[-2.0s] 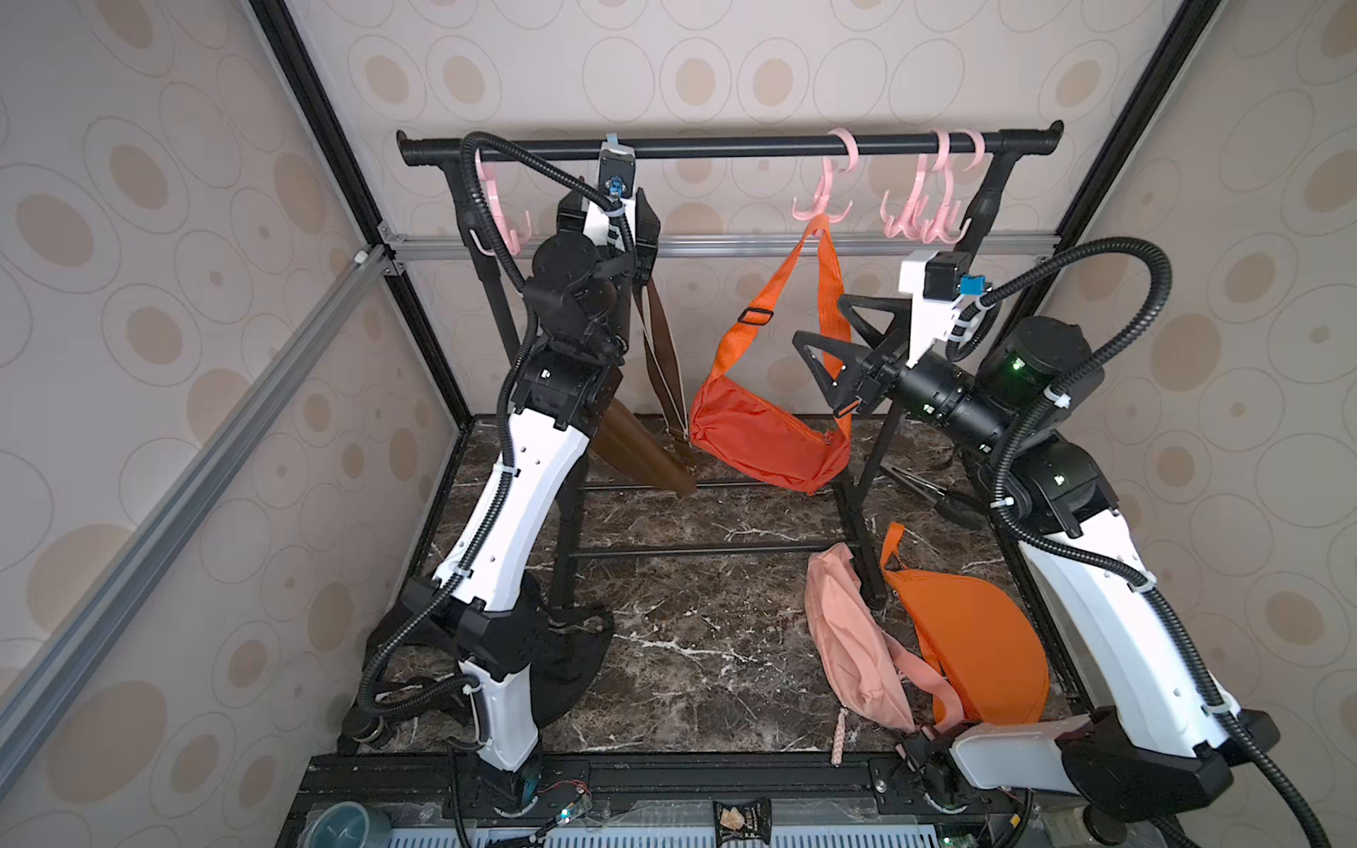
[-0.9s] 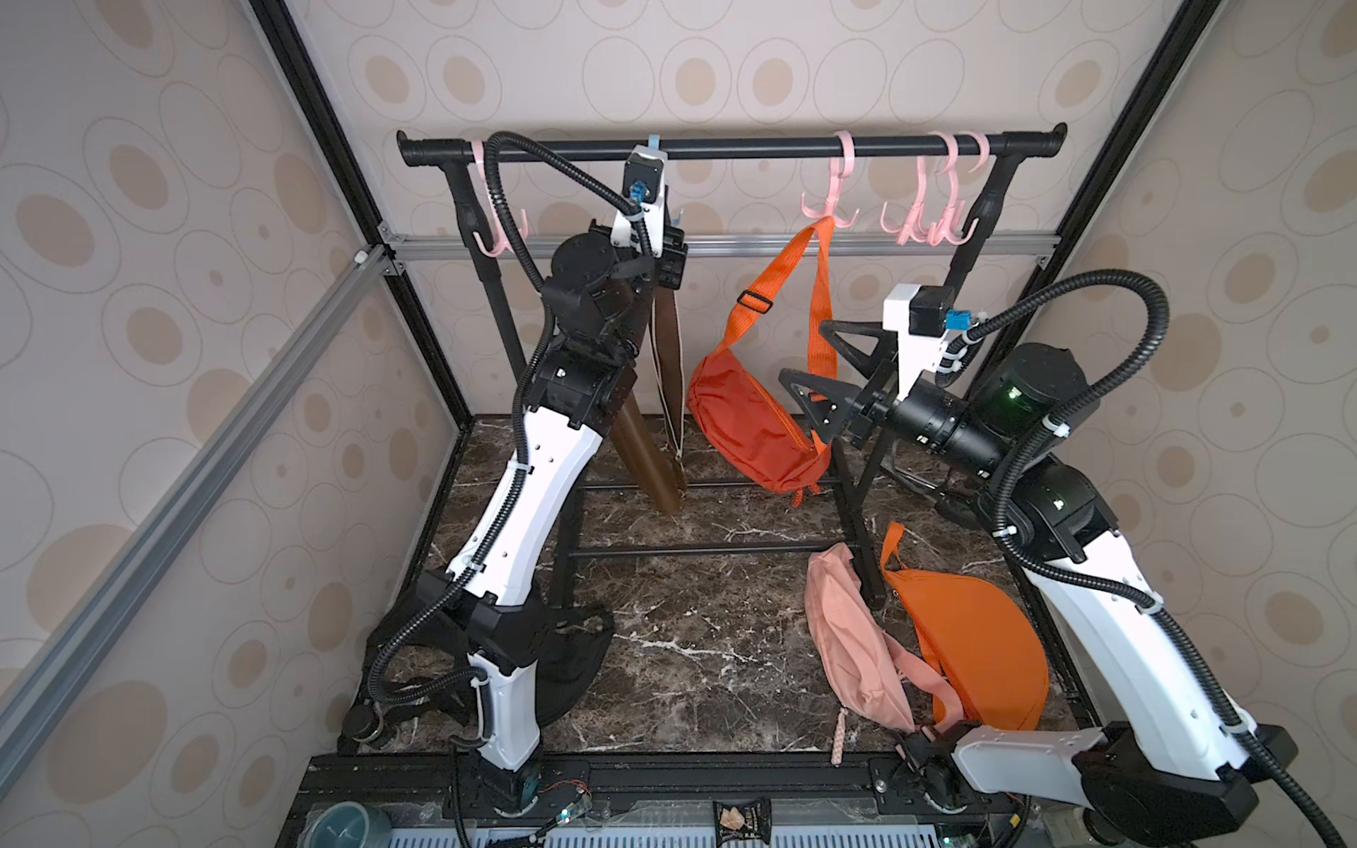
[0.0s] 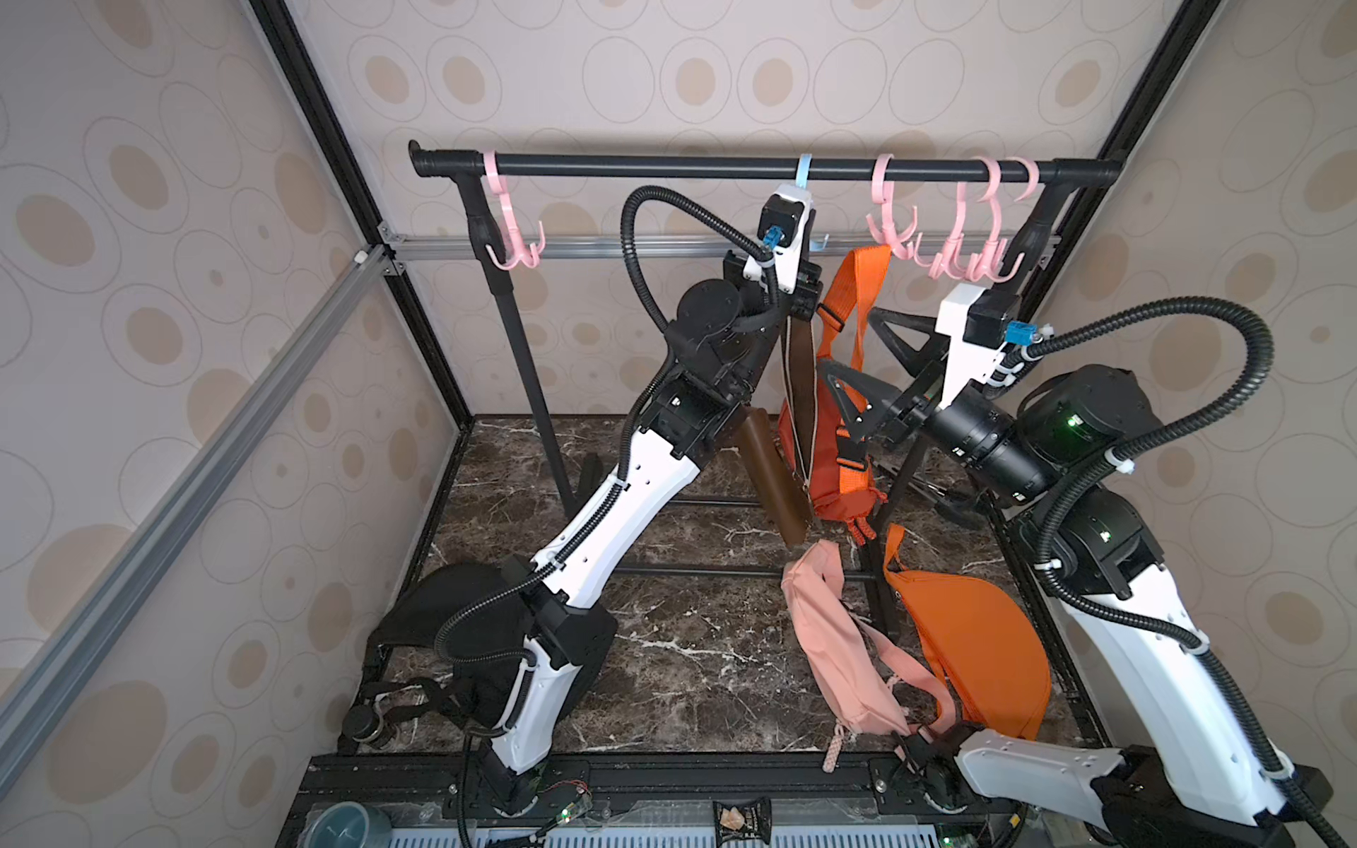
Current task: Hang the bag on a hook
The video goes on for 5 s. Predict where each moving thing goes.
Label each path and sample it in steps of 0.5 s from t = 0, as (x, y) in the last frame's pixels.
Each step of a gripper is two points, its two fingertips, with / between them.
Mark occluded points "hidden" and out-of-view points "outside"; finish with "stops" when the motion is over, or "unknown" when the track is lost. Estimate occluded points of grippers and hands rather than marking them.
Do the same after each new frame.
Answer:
brown bag with striped strap: (780, 432) (757, 422) (771, 427) (782, 429) (780, 424) (777, 418) (763, 404) (769, 407) (777, 416) (765, 401) (772, 410)
robot's left gripper: (805, 214)/(812, 216) (776, 218)/(824, 236) (722, 185)/(808, 218) (680, 267)/(758, 297) (613, 347)/(691, 367) (543, 433)/(621, 440) (507, 514)/(580, 515) (456, 556)/(529, 541) (473, 547)/(547, 542) (519, 529)/(588, 531) (529, 538)/(596, 544)
robot's right gripper: (819, 359)/(866, 314) (795, 358)/(840, 316) (780, 345)/(825, 307) (768, 327)/(812, 296) (687, 379)/(726, 338) (598, 479)/(623, 438) (552, 554)/(571, 516) (510, 579)/(525, 543) (521, 570)/(538, 536) (551, 551)/(576, 523) (586, 466)/(619, 443)

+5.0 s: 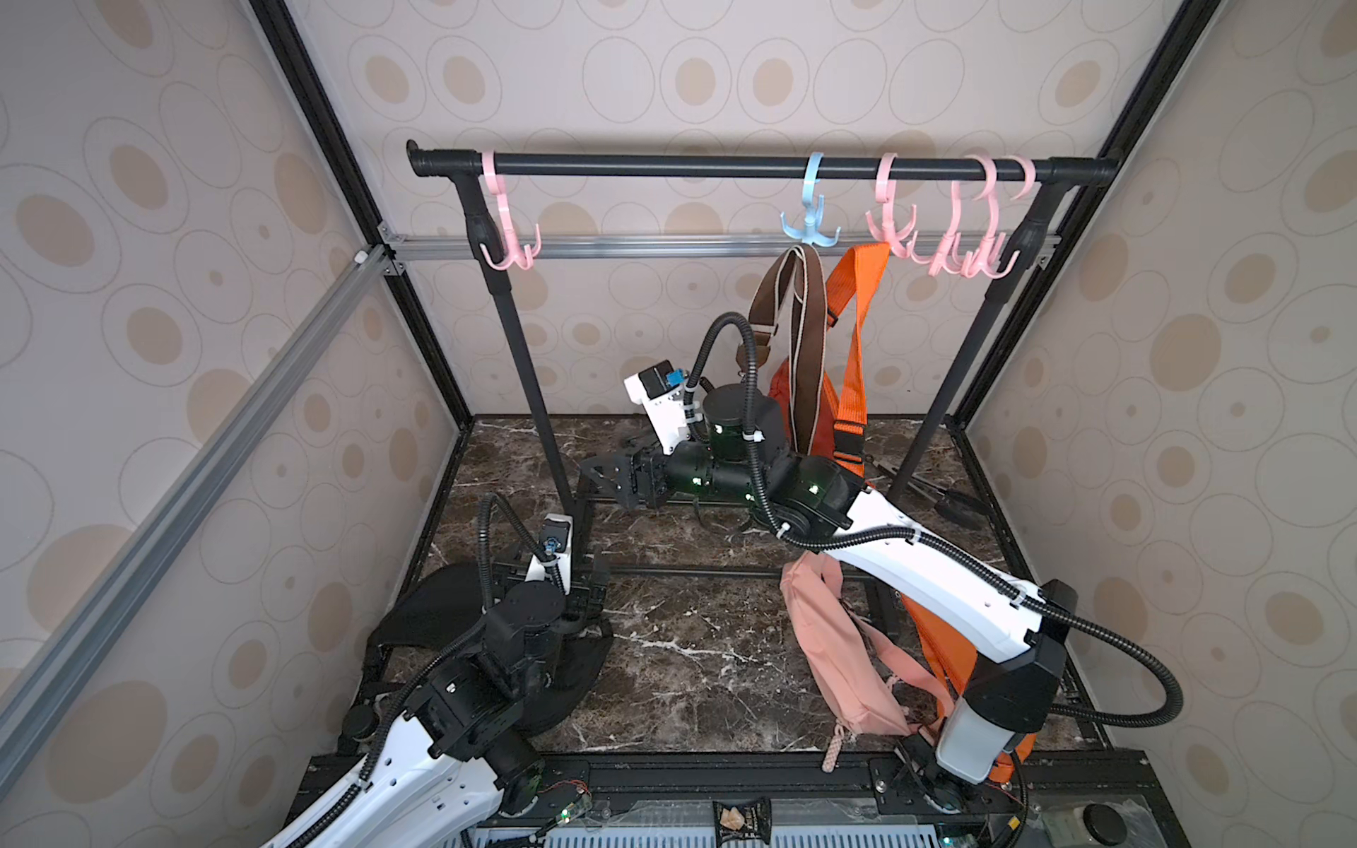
robot's left gripper: (532, 538)/(599, 545) (429, 520)/(512, 504) (407, 511)/(494, 491) (414, 511)/(500, 493) (417, 513)/(503, 495) (419, 513)/(504, 495) stops
robot's right gripper: (583, 466)/(616, 443) (604, 532)/(629, 514) (546, 627)/(562, 606) (540, 666)/(550, 643) (543, 659)/(554, 632) (526, 635)/(537, 606) (525, 637)/(535, 610) (530, 632)/(540, 603) (531, 619)/(535, 605) (538, 615)/(538, 615) (539, 589)/(539, 589)

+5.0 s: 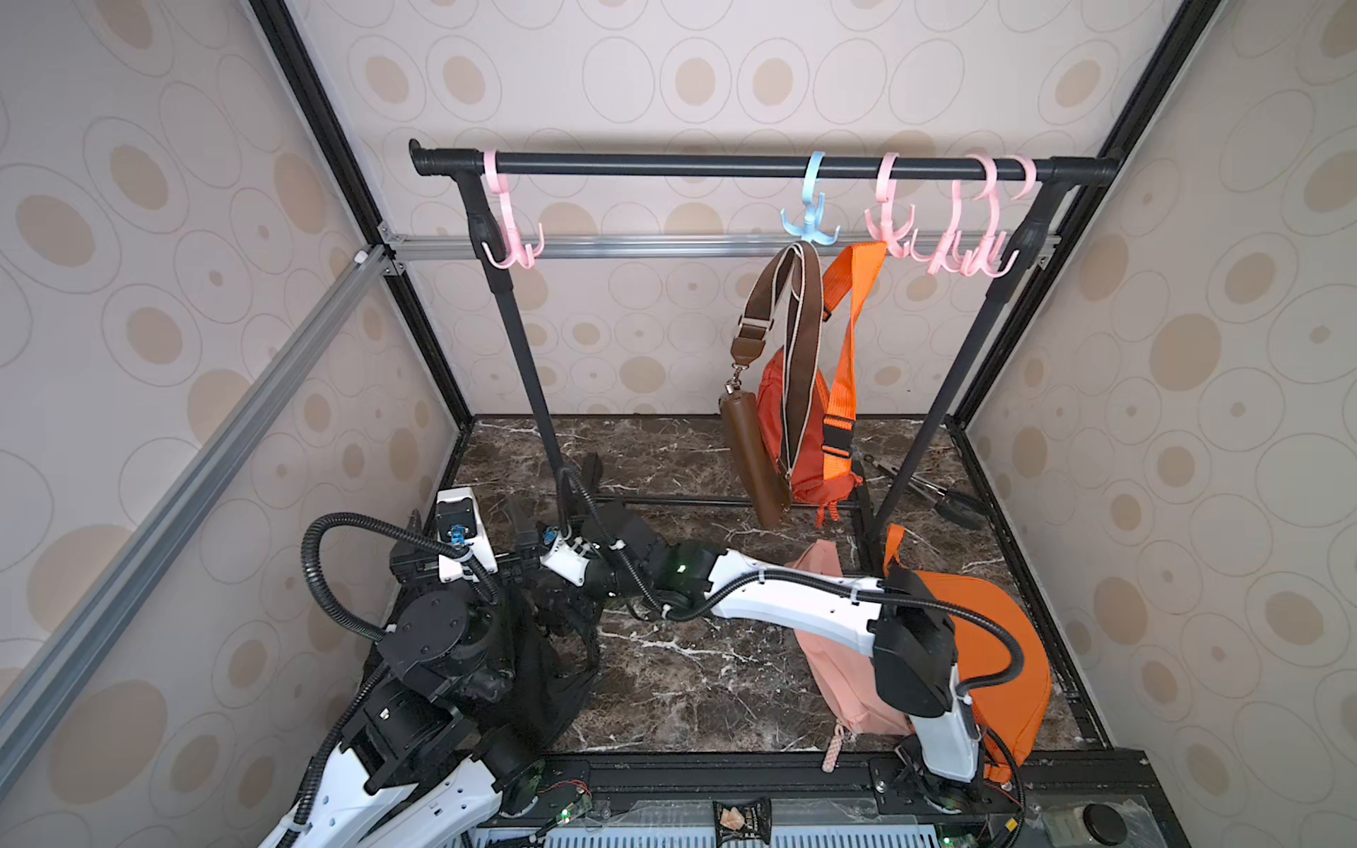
black sling bag: (543, 661) (615, 591) (656, 618) (657, 611) (650, 595) (642, 580) (642, 582) (644, 589) (648, 591) (623, 590) (609, 583)
robot's left gripper: (431, 509)/(516, 495) (498, 494)/(576, 506) (581, 515)/(639, 560) (612, 546)/(656, 608) (619, 559)/(658, 625) (589, 541)/(636, 609) (595, 533)/(644, 591) (626, 552)/(661, 606) (627, 565)/(645, 590) (626, 553)/(626, 553) (550, 462)/(550, 462)
robot's right gripper: (540, 587)/(540, 587) (583, 536)/(583, 536) (619, 524)/(619, 524) (640, 521)/(640, 521) (645, 516)/(645, 516) (649, 509)/(649, 509) (648, 520)/(648, 520) (651, 526)/(651, 526) (654, 522)/(654, 522) (654, 538)/(655, 523) (633, 540)/(639, 498)

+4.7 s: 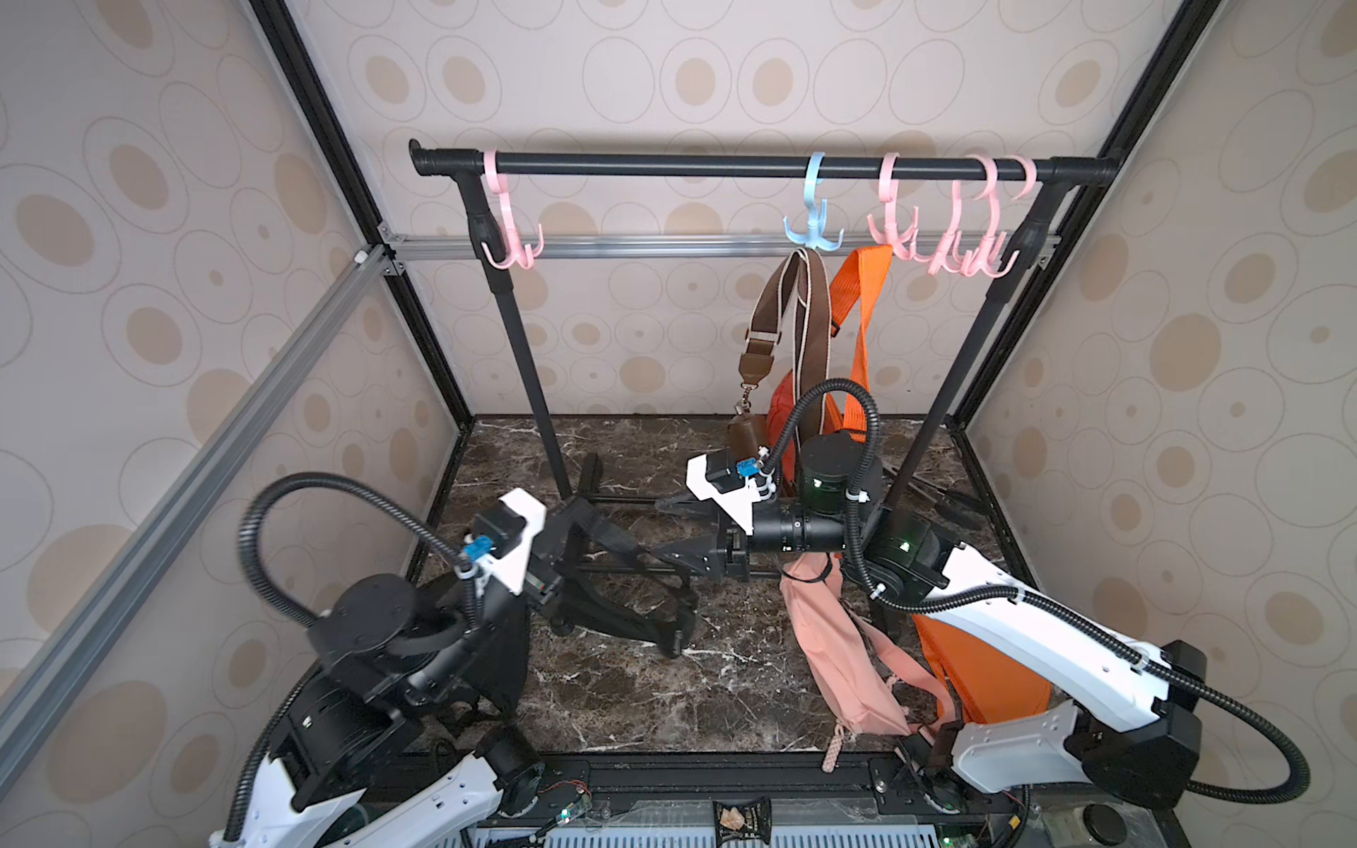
black sling bag: (613, 589) (606, 579) (599, 568) (569, 566) (578, 572) (552, 582) (552, 596) (553, 611) (568, 612) (583, 613) (598, 615)
robot's left gripper: (586, 503)/(586, 503) (571, 459)/(571, 459) (562, 450)/(562, 450) (561, 436)/(561, 436) (537, 452)/(537, 452) (557, 460)/(557, 460) (556, 472)/(556, 472) (571, 474)/(571, 474) (572, 478)/(572, 478) stops
robot's right gripper: (651, 548)/(656, 508) (607, 534)/(611, 495) (629, 541)/(626, 498) (558, 564)/(566, 523) (566, 522)/(581, 492) (601, 569)/(604, 528) (632, 528)/(639, 499) (637, 530)/(641, 501) (622, 542)/(626, 515) (633, 575)/(635, 546) (609, 592)/(613, 568)

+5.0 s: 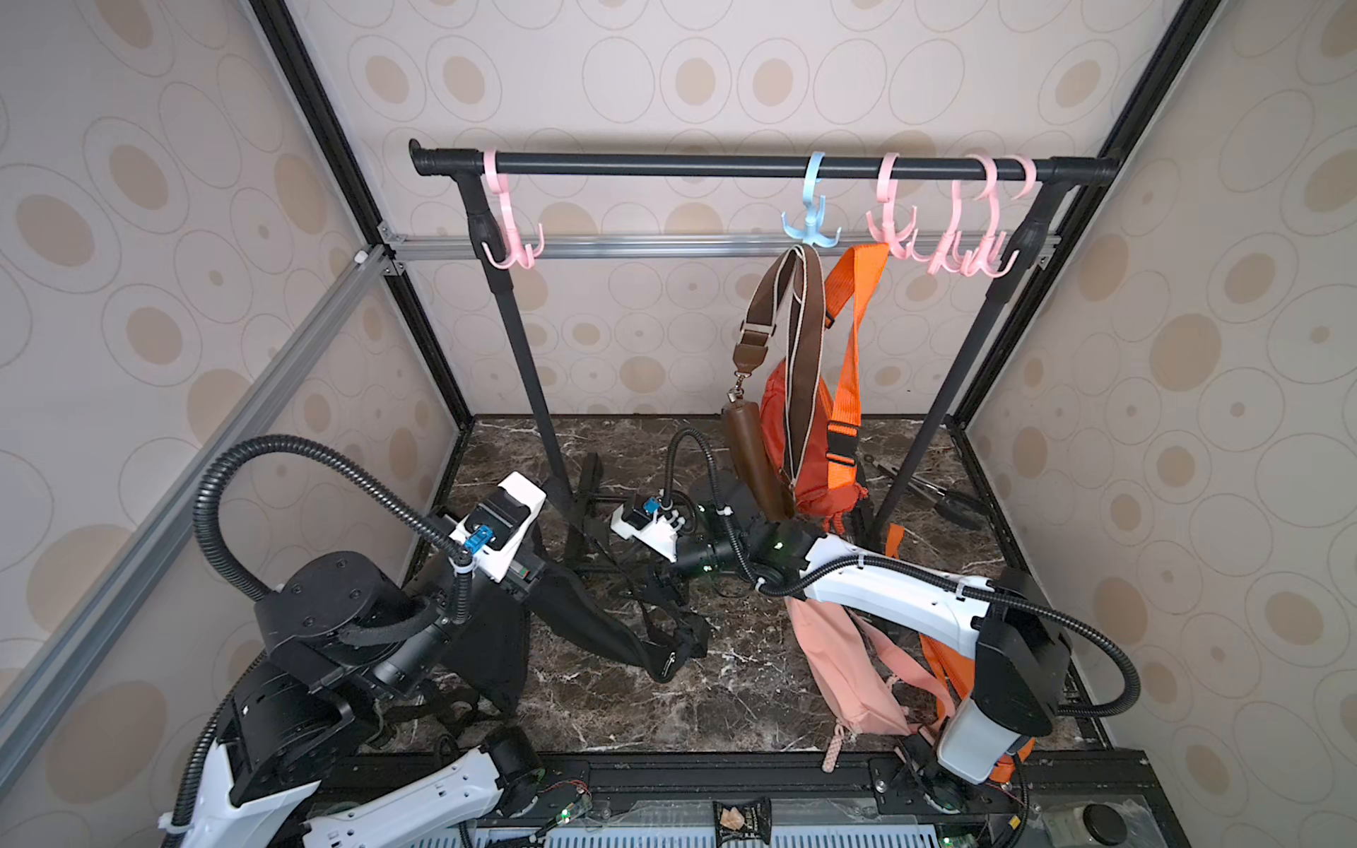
black sling bag: (598, 615) (588, 618) (578, 620) (568, 623) (570, 621) (571, 614) (591, 592) (611, 587) (621, 579) (650, 523) (642, 512)
robot's left gripper: (561, 480)/(561, 480) (557, 483)/(557, 483) (556, 482)/(556, 483) (552, 480)/(552, 480) (552, 480)/(552, 480) (537, 485)/(537, 485) (516, 485)/(551, 502) (521, 426)/(602, 484) (575, 465)/(638, 532) (586, 528)/(634, 588) (586, 411)/(638, 450)
robot's right gripper: (609, 592)/(613, 568) (625, 588)/(627, 561) (612, 607)/(614, 581) (616, 618)/(613, 592) (599, 618)/(599, 591) (606, 593)/(606, 592) (620, 436)/(620, 436) (573, 414)/(573, 414) (597, 369)/(597, 369) (619, 322)/(619, 322) (586, 343)/(586, 343)

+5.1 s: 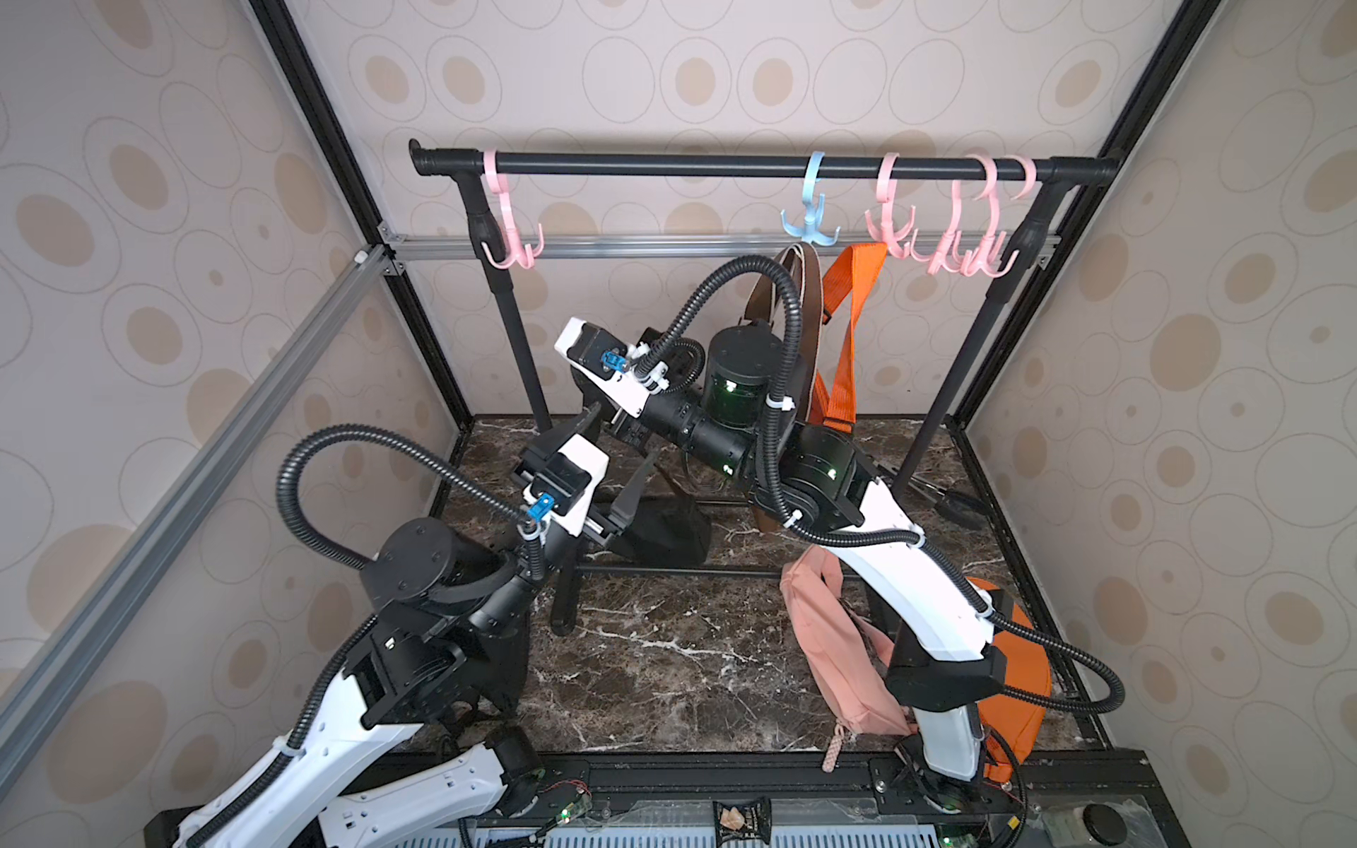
black sling bag: (640, 509) (630, 505) (636, 522) (609, 537) (564, 500) (574, 466) (573, 459) (560, 485) (418, 547) (489, 489) (600, 413)
robot's left gripper: (609, 409)/(660, 449) (596, 419)/(648, 451) (630, 422)/(642, 428) (577, 395)/(577, 395) (494, 283)/(494, 283) (492, 242)/(492, 242) (472, 214)/(472, 214) (481, 221)/(482, 221) (44, 210)/(45, 210) (458, 219)/(459, 219) (483, 195)/(483, 195)
robot's right gripper: (577, 348)/(577, 348) (577, 333)/(577, 333) (575, 340)/(575, 340) (588, 327)/(588, 327) (603, 313)/(603, 313) (601, 299)/(601, 299) (604, 269)/(604, 269) (605, 279)/(605, 279) (608, 301)/(618, 279) (571, 296)/(583, 277) (579, 311)/(592, 287)

